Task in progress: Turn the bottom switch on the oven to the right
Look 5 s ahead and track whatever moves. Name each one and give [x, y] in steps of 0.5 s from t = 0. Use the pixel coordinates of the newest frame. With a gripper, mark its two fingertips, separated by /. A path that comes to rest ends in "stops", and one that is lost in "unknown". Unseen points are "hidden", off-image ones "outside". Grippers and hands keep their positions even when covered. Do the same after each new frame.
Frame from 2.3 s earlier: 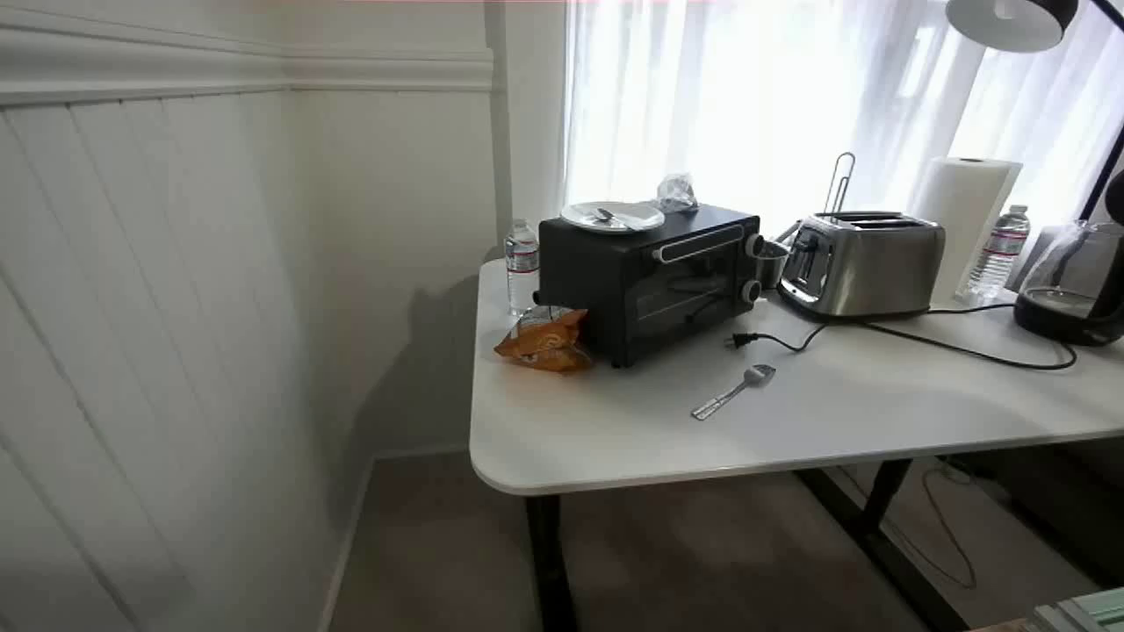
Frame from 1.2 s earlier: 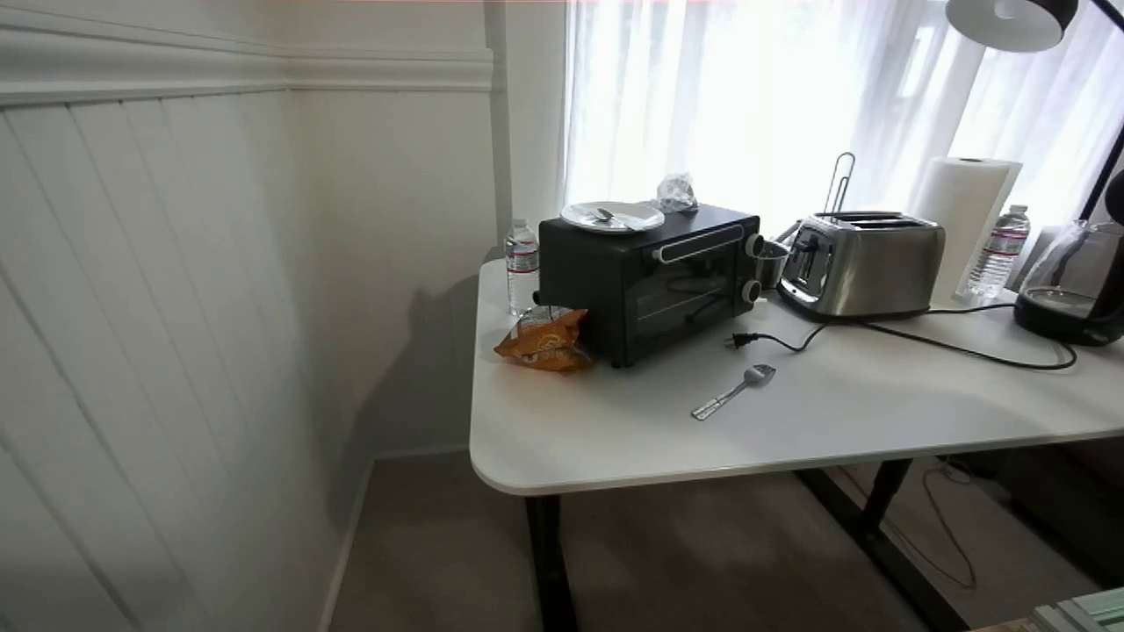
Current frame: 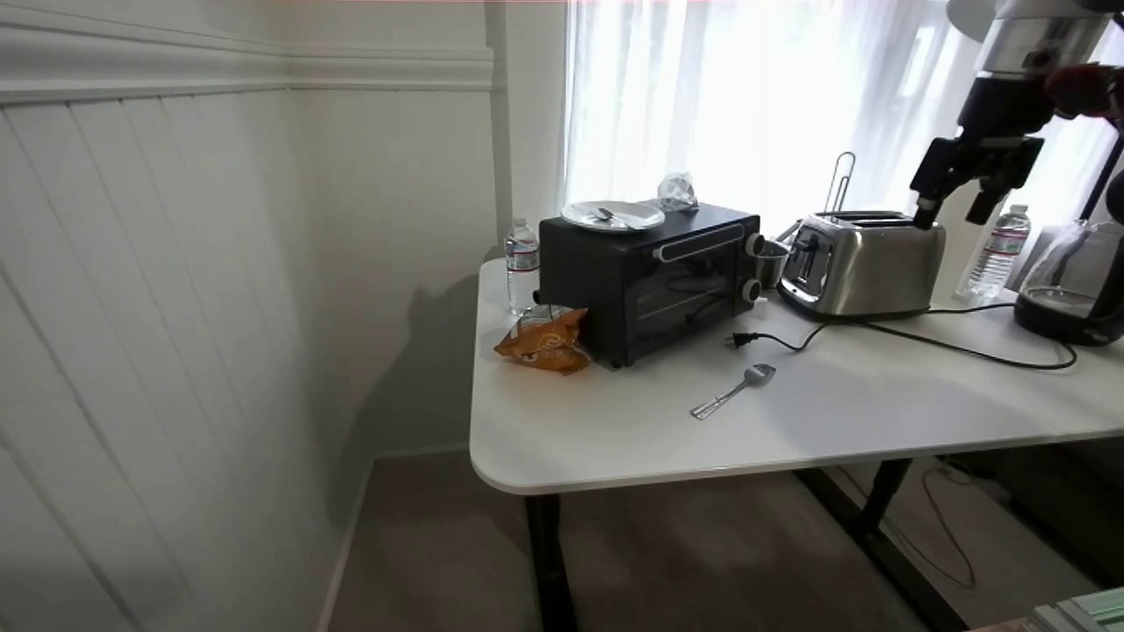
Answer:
gripper: [972, 223]/[921, 228] [883, 246]/[838, 247] [842, 255]/[798, 254] [841, 254]/[798, 253] [809, 269]/[771, 270] [781, 281]/[747, 283] [775, 285]/[744, 289] [768, 287]/[743, 292] [760, 289]/[742, 294] stops

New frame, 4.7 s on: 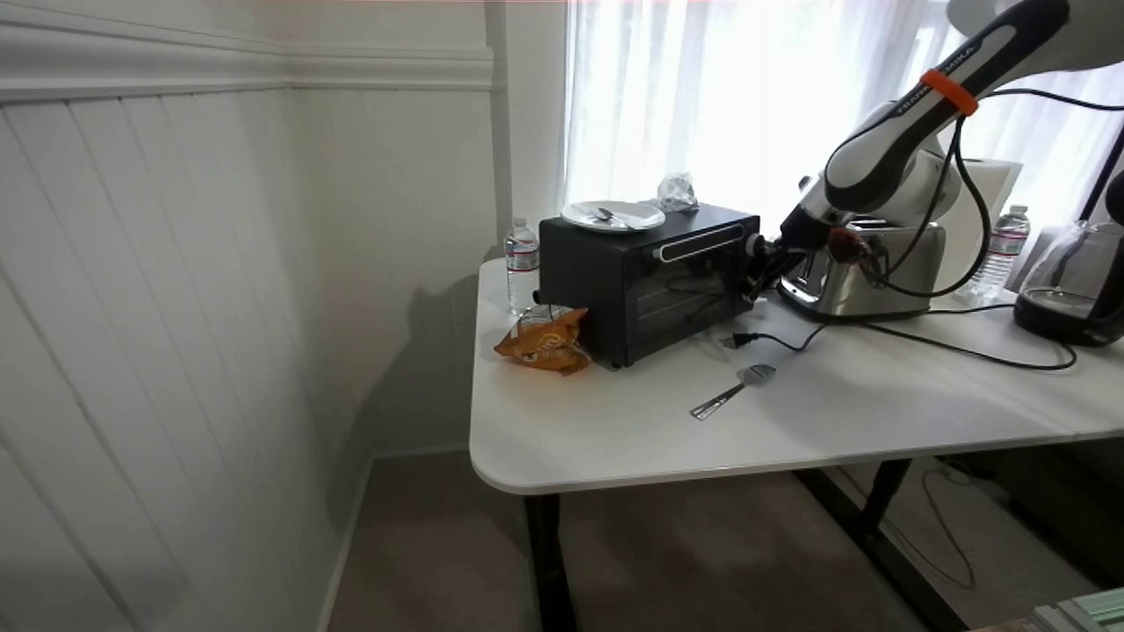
gripper: [756, 292]/[744, 294] [757, 296]/[745, 292] [758, 297]/[747, 289] [761, 297]/[746, 285] [769, 299]/[746, 284] [763, 287]/[739, 281] [787, 252]/[759, 259] [835, 244]/[802, 259] [831, 252]/[799, 268] [819, 273]/[788, 290] [802, 279]/[770, 295]

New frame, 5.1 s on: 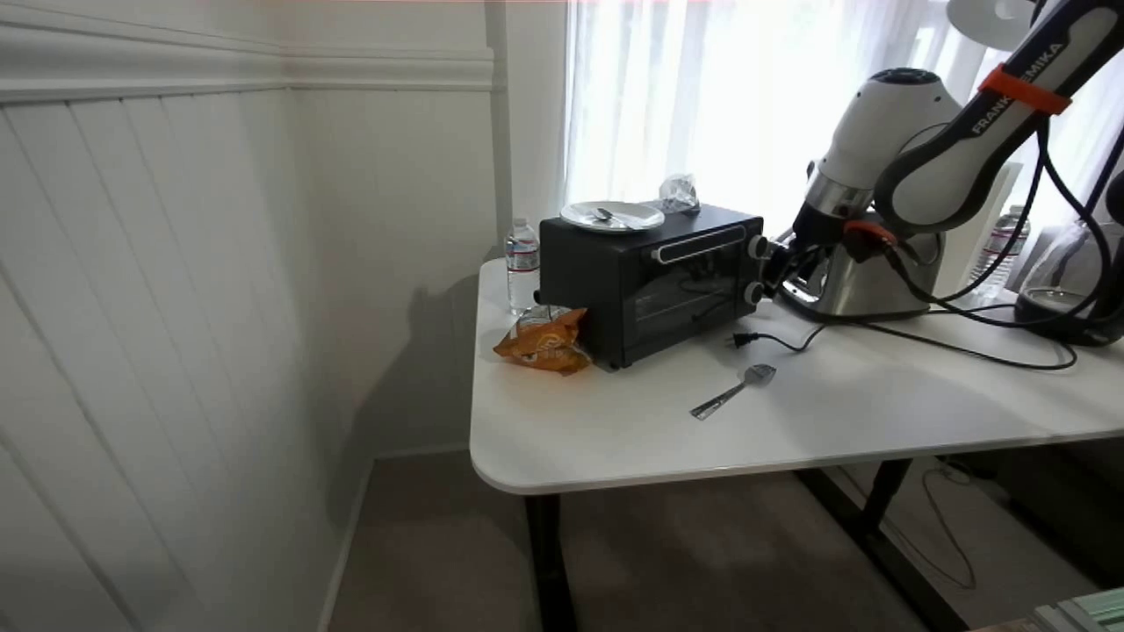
gripper: [800, 279]/[767, 295] [783, 285]/[751, 301] [772, 287]/[740, 303] [758, 294]/[736, 306] [758, 295]/[740, 305] [758, 294]/[743, 303] [758, 296]/[744, 302] [759, 300]/[745, 300] [758, 304]/[745, 299] [762, 309]/[742, 300] [769, 299]/[742, 294]

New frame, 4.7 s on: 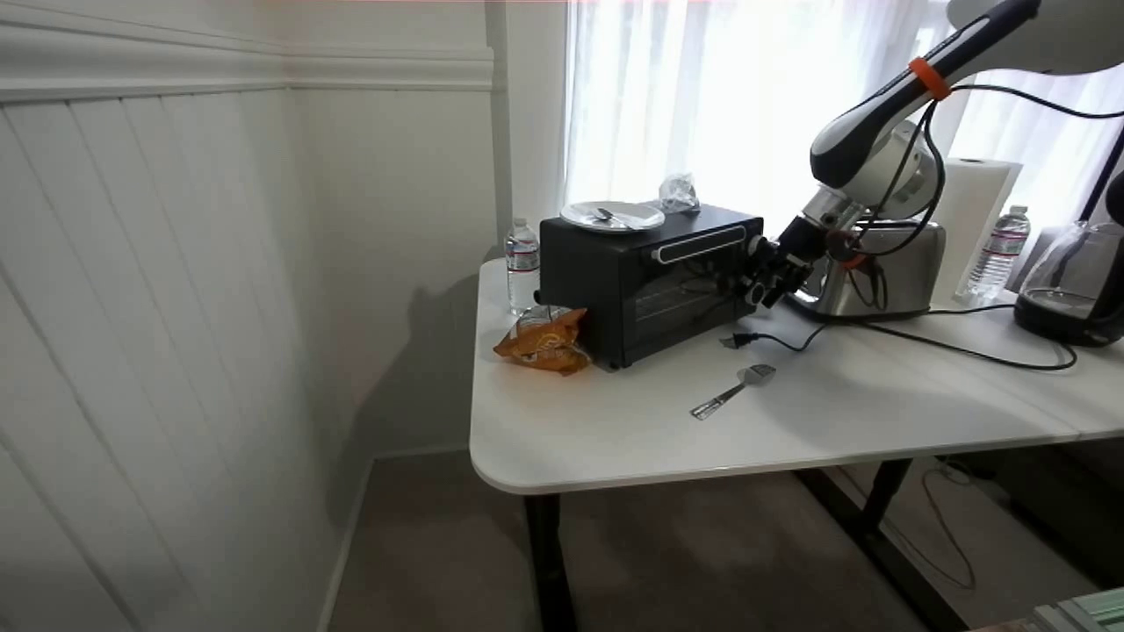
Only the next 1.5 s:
gripper: [764, 307]/[739, 299] [785, 288]/[757, 287] [822, 252]/[788, 255] [859, 204]/[816, 207]

